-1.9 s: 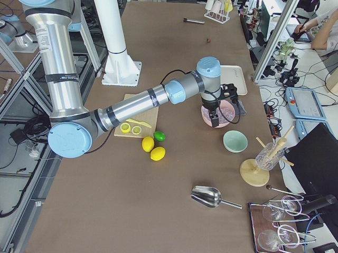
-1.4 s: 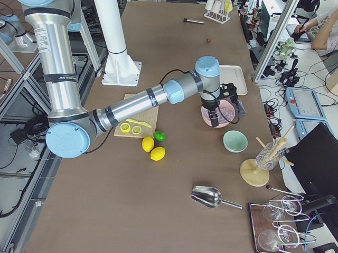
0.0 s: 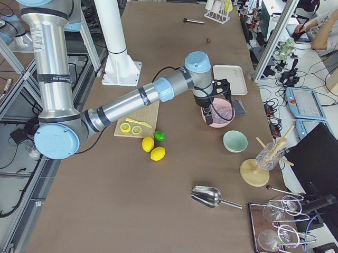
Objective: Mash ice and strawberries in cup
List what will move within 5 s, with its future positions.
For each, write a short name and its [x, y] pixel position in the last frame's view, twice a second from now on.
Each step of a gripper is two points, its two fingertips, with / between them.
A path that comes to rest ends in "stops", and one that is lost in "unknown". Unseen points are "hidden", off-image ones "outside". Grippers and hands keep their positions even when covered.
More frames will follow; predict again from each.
robot's right gripper: [206, 108]/[210, 123] [214, 101]/[219, 116] [216, 90]/[221, 103] [218, 97]/[222, 108] [219, 99]/[223, 110] [219, 99]/[223, 109] [218, 100]/[223, 110] [218, 104]/[223, 113] [217, 107]/[222, 117] [216, 107]/[220, 117] [214, 108]/[219, 117]

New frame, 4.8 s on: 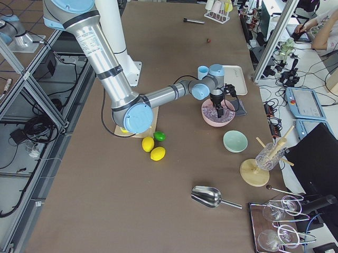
robot's right gripper: [215, 107]/[219, 117] [214, 109]/[218, 117] [216, 113]/[217, 116] [219, 110]/[221, 114] [224, 98]/[226, 101] [225, 80]/[226, 84] [219, 69]/[220, 72] [207, 63]/[207, 67] [203, 64]/[204, 67] [205, 64]/[205, 67] [205, 63]/[207, 68]

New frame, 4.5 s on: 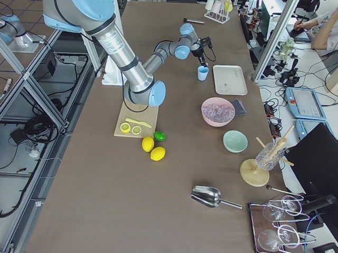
robot's right gripper: [205, 64]/[206, 67] [205, 63]/[207, 68] [207, 59]/[210, 67] [210, 68]/[213, 78] [213, 85]/[214, 96] [215, 98]/[212, 109] [216, 105]/[212, 115] [214, 108]/[211, 116] [213, 110]/[211, 116] [213, 112]/[212, 115] [217, 108]/[216, 111]

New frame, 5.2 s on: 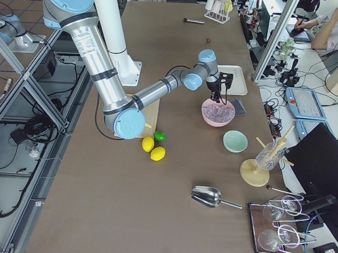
robot's right gripper: [219, 100]/[218, 103] [219, 80]/[218, 83] [212, 69]/[212, 72] [208, 63]/[208, 66] [207, 63]/[207, 65] [206, 65]/[206, 67] [204, 63]/[205, 70] [208, 63]/[209, 73] [216, 75]/[215, 85] [221, 90]/[218, 101] [219, 100]/[216, 110]

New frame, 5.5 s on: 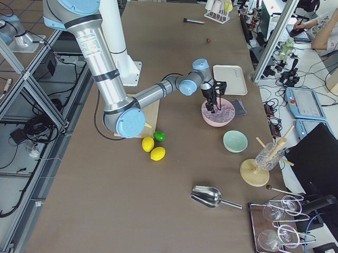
robot's right gripper: [216, 105]/[213, 113] [218, 107]/[216, 114] [220, 108]/[218, 115] [219, 111]/[219, 112] [222, 108]/[222, 108] [223, 107]/[222, 111] [222, 107]/[219, 116] [222, 111]/[218, 120] [221, 112]/[220, 117] [222, 110]/[221, 113] [224, 97]/[223, 101]

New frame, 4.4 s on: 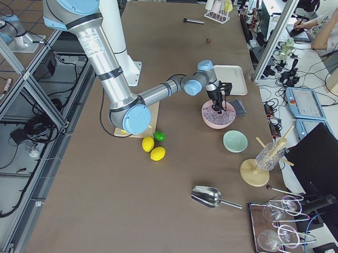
robot's left gripper: outside outside outside outside outside outside outside outside outside/[207, 0] outside/[207, 1] [210, 1]/[208, 4]
robot's right gripper: [222, 110]/[220, 113] [224, 100]/[223, 104] [221, 84]/[221, 87] [213, 69]/[213, 73] [206, 66]/[207, 70] [207, 65]/[207, 68] [203, 65]/[203, 68] [202, 66]/[202, 69] [202, 66]/[203, 69] [202, 64]/[203, 69] [202, 57]/[204, 66]

